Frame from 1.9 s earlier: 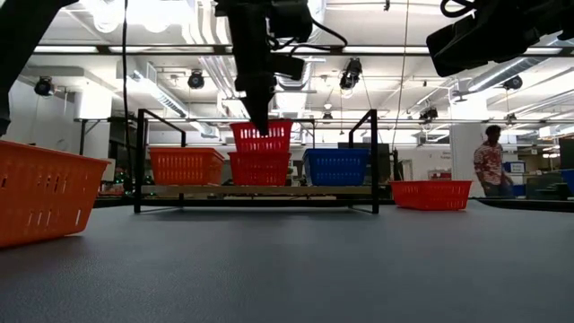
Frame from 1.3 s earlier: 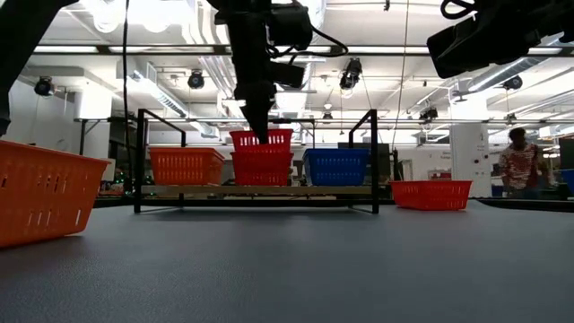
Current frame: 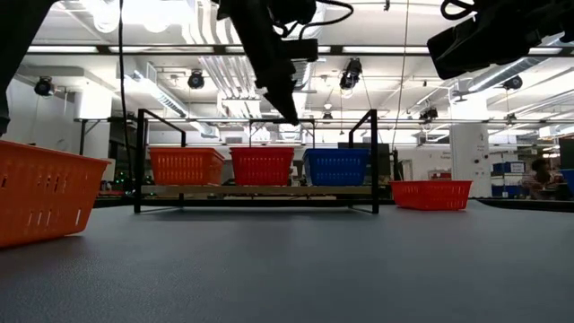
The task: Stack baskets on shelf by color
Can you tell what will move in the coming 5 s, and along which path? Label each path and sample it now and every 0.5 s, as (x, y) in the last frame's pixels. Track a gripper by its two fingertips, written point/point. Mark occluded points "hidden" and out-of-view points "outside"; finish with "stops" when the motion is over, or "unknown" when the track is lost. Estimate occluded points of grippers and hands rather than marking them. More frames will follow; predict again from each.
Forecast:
robot's left gripper: (294, 123)/(295, 125) (277, 148)/(278, 149) (255, 163)/(255, 163) (252, 162)/(252, 162) (246, 163)/(246, 163) (247, 155)/(247, 155) (300, 77)/(301, 77) (315, 48)/(315, 48) (288, 17)/(288, 17) (285, 12)/(285, 12) (284, 12)/(284, 12)
robot's right gripper: (441, 64)/(441, 64) (441, 65)/(441, 65) (443, 67)/(443, 67) (443, 67)/(443, 67) (443, 67)/(443, 67) (443, 67)/(443, 67) (441, 67)/(441, 67) (437, 76)/(437, 76) (484, 79)/(484, 79) outside outside

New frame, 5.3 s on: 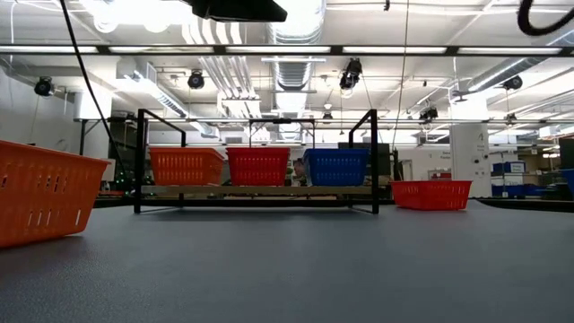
blue plastic basket: (569, 180) (560, 175) (552, 170) (432, 59) (377, 95) (334, 126) (335, 138) (336, 138) (336, 143) (336, 163) (336, 163)
robot's left gripper: (284, 12)/(284, 12) (284, 13)/(284, 13) (281, 19)/(281, 19) (264, 16)/(263, 16) (261, 11)/(261, 11) stops
robot's right gripper: outside outside outside (460, 23)/(460, 23) (334, 67)/(334, 67) (330, 123)/(330, 123) (330, 134)/(330, 134) (330, 134)/(330, 134) (331, 134)/(330, 134) (324, 120)/(323, 120) (320, 81)/(320, 81)

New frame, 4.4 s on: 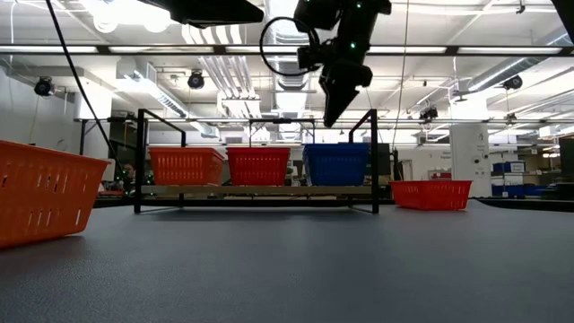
red plastic basket: (431, 195) (431, 195) (431, 195) (431, 195) (431, 195) (431, 195) (431, 195) (431, 195) (432, 165) (432, 127) (391, 73)
robot's right gripper: (328, 127)/(327, 127) (318, 91)/(318, 91) (340, 60)/(340, 60) (390, 85)/(390, 85) (434, 143)/(434, 143) (427, 160)/(424, 156) (432, 177)/(431, 172) (433, 200)/(432, 195) (435, 189)/(435, 189) (423, 131)/(423, 131) (381, 61)/(381, 61)

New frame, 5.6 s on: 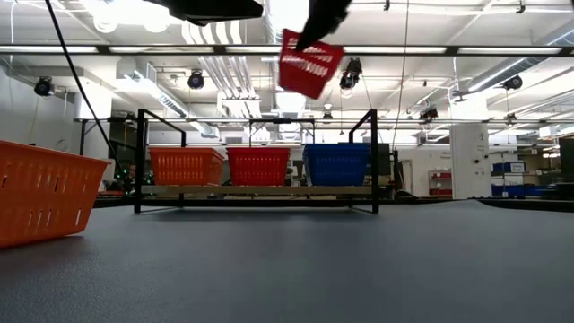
red plastic basket: (309, 65) (269, 104) (262, 128) (261, 143) (261, 161) stops
robot's left gripper: (260, 7)/(259, 7) outside outside outside outside outside outside outside (287, 3)/(287, 3) (291, 61)/(291, 61) (282, 116)/(283, 116)
robot's right gripper: (300, 49)/(300, 49) (254, 88)/(254, 88) (250, 121)/(250, 121) (249, 136)/(250, 136) (268, 122)/(269, 122) (299, 69)/(299, 70) (318, 70)/(318, 70) (348, 85)/(347, 85) (380, 52)/(379, 52) (410, 37)/(408, 37) (416, 35)/(414, 36)

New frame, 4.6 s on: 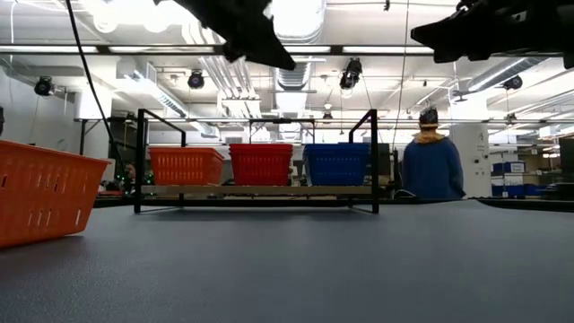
robot's left gripper: (293, 66)/(293, 66) (283, 123)/(283, 123) (284, 149)/(286, 151) (284, 151)/(285, 152) (283, 153)/(283, 153) (284, 143)/(284, 145) (293, 96)/(294, 95) (259, 24)/(260, 11) outside outside outside

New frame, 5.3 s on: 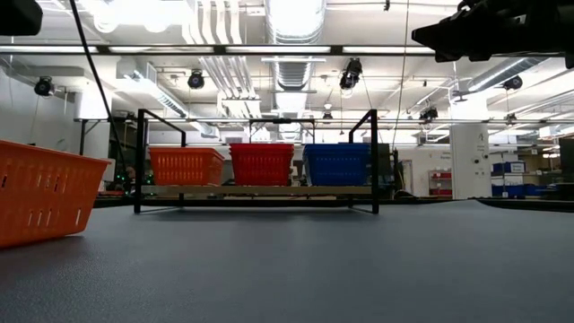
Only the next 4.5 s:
orange plastic basket: (45, 193) (44, 192) (45, 178) (81, 123) (166, 69) (208, 72) (199, 112) (193, 127) (189, 135) (188, 136)
robot's left gripper: outside outside outside outside (147, 64)/(147, 64) (203, 64)/(203, 64) (194, 108)/(194, 108) (187, 130)/(187, 130) stops

